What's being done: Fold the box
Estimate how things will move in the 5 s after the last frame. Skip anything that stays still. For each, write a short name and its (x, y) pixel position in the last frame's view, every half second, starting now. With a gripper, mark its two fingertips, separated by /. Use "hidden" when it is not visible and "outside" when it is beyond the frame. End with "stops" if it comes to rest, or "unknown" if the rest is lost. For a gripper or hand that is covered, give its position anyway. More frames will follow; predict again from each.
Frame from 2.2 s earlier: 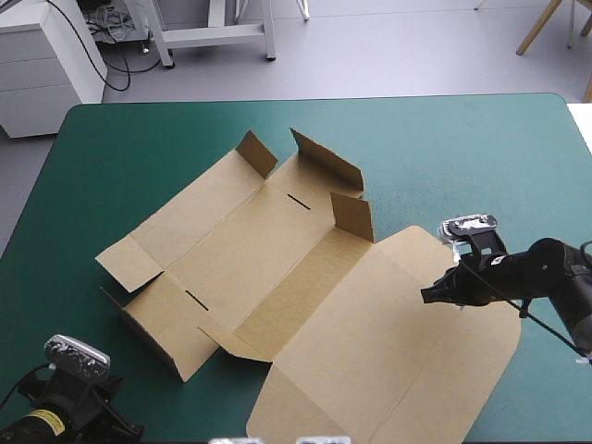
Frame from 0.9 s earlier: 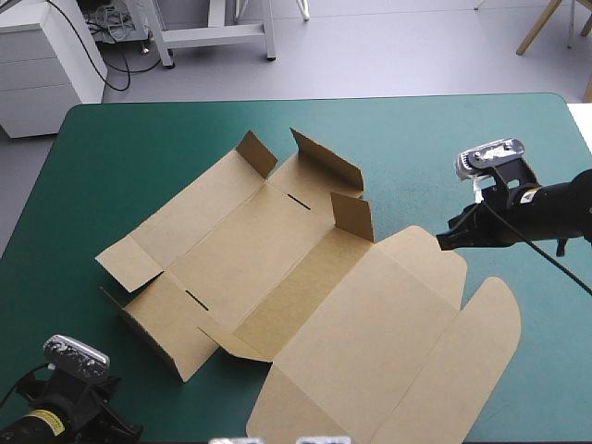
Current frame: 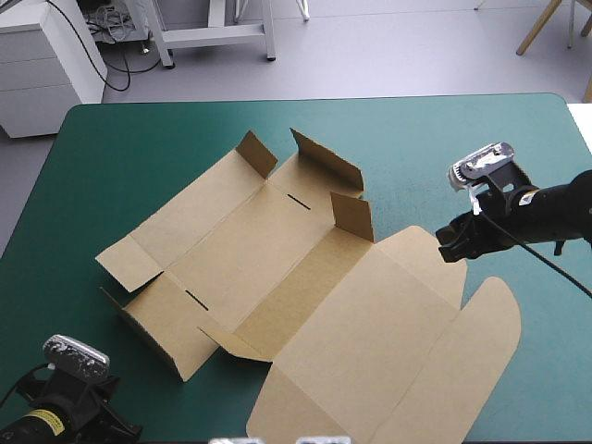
brown cardboard box: (316, 296) (316, 296) (316, 296) (316, 296) (317, 296) (310, 298) (294, 304) (300, 313) stops
left gripper: (116, 381)/(120, 385) (116, 381)/(120, 385) (115, 381)/(119, 385) (114, 382)/(118, 386) (113, 380)/(117, 384) (105, 368)/(110, 372) (92, 351)/(99, 354) stops
right gripper: (438, 239)/(438, 232) (413, 221)/(411, 214) (361, 189)/(360, 179) (345, 218)/(356, 207) (346, 224)/(356, 214) (332, 221)/(336, 217) (298, 220)/(299, 215) (299, 228)/(299, 221) (307, 231)/(307, 215) (372, 202)/(376, 179) (486, 173)/(503, 156)

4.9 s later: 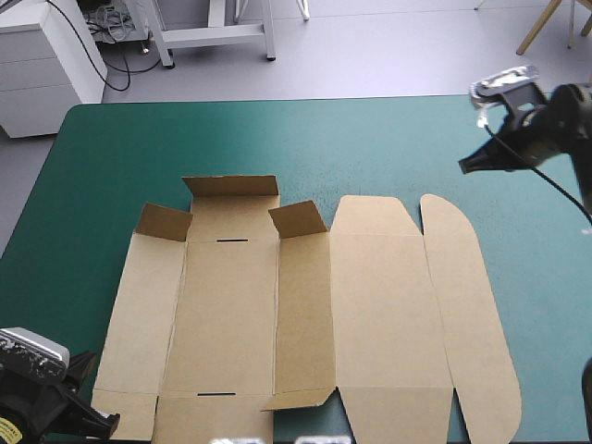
left gripper: (90, 353)/(95, 357) (94, 352)/(99, 357) (98, 351)/(102, 356) (109, 307)/(112, 313) (89, 261)/(90, 268) (54, 259)/(55, 269) (63, 271)/(63, 283) (91, 305)/(95, 312) (128, 350)/(138, 347) (127, 350)/(137, 346) (126, 352)/(133, 347)
right gripper: (485, 164)/(502, 146) (493, 246)/(506, 230) (502, 327)/(510, 314) (498, 362)/(505, 349) (490, 362)/(497, 350) stops

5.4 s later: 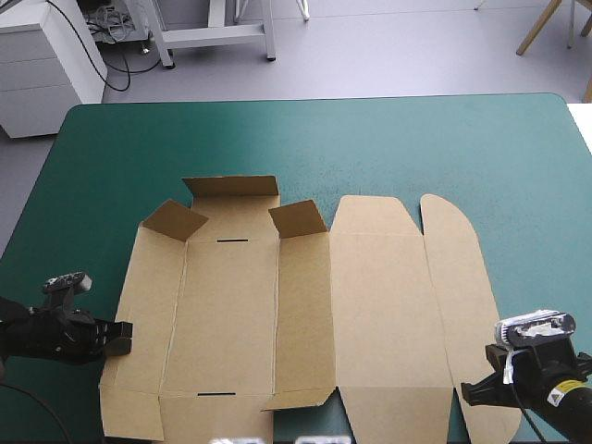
brown cardboard box: (303, 316) (302, 316) (302, 316) (304, 316) (306, 317) (302, 318) (308, 302) (327, 296) (343, 300) (354, 308) (367, 311)
left gripper: (125, 352)/(130, 347) (128, 351)/(138, 345) (132, 352)/(145, 345) (144, 362)/(154, 356) (149, 367)/(153, 366) (144, 361)/(147, 360) (152, 290)/(155, 291) (190, 225)/(193, 228) (245, 194)/(247, 199) (282, 188)/(284, 192) (310, 189)/(310, 193)
right gripper: (487, 359)/(494, 347) (487, 359)/(494, 347) (487, 359)/(494, 347) (487, 359)/(494, 347) (487, 359)/(494, 347) (487, 359)/(494, 347) (487, 359)/(494, 347) (487, 359)/(494, 347) (487, 359)/(494, 347) (487, 359)/(494, 347) (479, 353)/(506, 348)

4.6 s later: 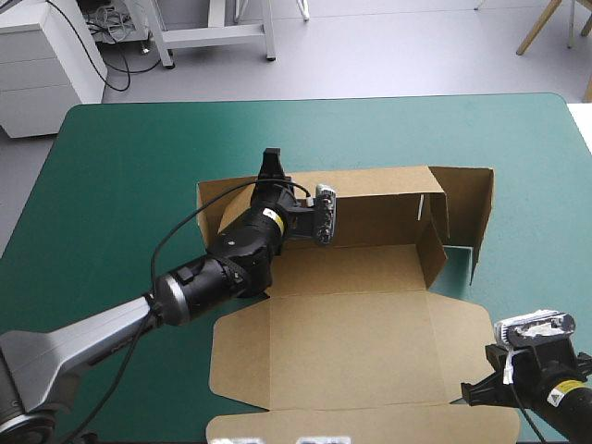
brown cardboard box: (355, 310) (369, 311) (369, 311) (369, 311) (369, 311) (367, 312) (362, 313) (356, 313) stops
left gripper: (288, 188)/(289, 192) (314, 189)/(314, 193) stops
right gripper: (487, 359)/(494, 347) (477, 352)/(509, 348) (485, 281)/(519, 270) (493, 208)/(530, 191) (487, 181)/(530, 180) (487, 201)/(524, 201) (481, 246)/(510, 246) (461, 268)/(489, 260) (450, 269)/(476, 253) (441, 260)/(469, 248) (432, 244)/(461, 239)

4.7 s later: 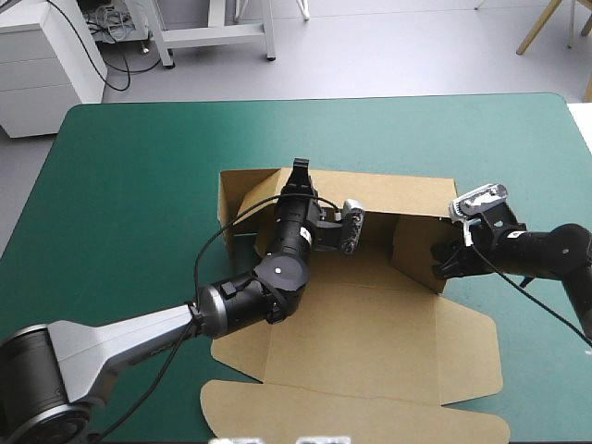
brown cardboard box: (352, 312) (353, 313) (353, 313) (354, 313) (356, 312) (356, 305) (354, 298) (352, 291) stops
left gripper: (314, 188)/(314, 192) (313, 188)/(313, 192) (312, 187)/(312, 194) (313, 181)/(312, 205) (315, 172)/(313, 214) (317, 169)/(314, 218) (260, 158)/(272, 202) (117, 135)/(164, 158) (100, 173)/(122, 192) (91, 180)/(105, 195) (100, 182)/(112, 196)
right gripper: (433, 251)/(463, 243) (431, 239)/(459, 236) (434, 234)/(453, 234) (438, 232)/(451, 232) (444, 227)/(453, 228) (448, 220)/(457, 220) (444, 209)/(452, 210) (427, 193)/(439, 193) (406, 181)/(434, 179) (416, 166)/(443, 161) (409, 197)/(433, 195)

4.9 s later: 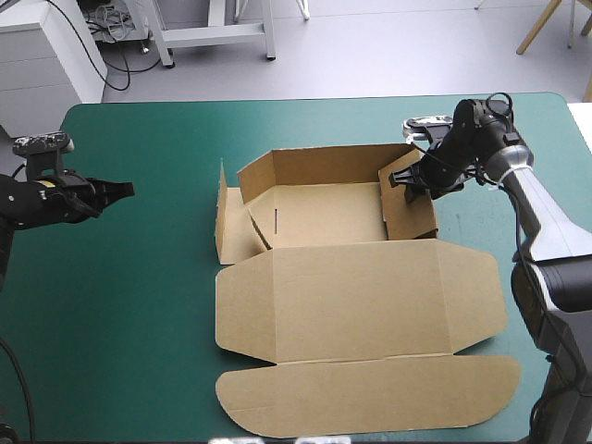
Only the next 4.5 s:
brown cardboard box: (354, 291) (361, 291) (370, 281) (354, 254) (323, 254) (306, 275) (289, 295) (290, 304) (294, 304) (296, 302)
left gripper: (99, 182)/(111, 196) (105, 183)/(116, 197) (115, 183)/(124, 196) (157, 175)/(164, 188) (196, 177)/(200, 188) (186, 206)/(196, 210) (177, 235)/(193, 233) (190, 237)/(204, 234) (217, 215)/(226, 216) (229, 200)/(250, 204)
right gripper: (408, 198)/(434, 195) (414, 195)/(430, 193) (425, 186)/(434, 184) (422, 163)/(431, 162) (391, 158)/(400, 156) (362, 175)/(370, 173) (333, 191)/(339, 190) (342, 204)/(350, 203) (365, 212)/(373, 211) (358, 210)/(382, 208)

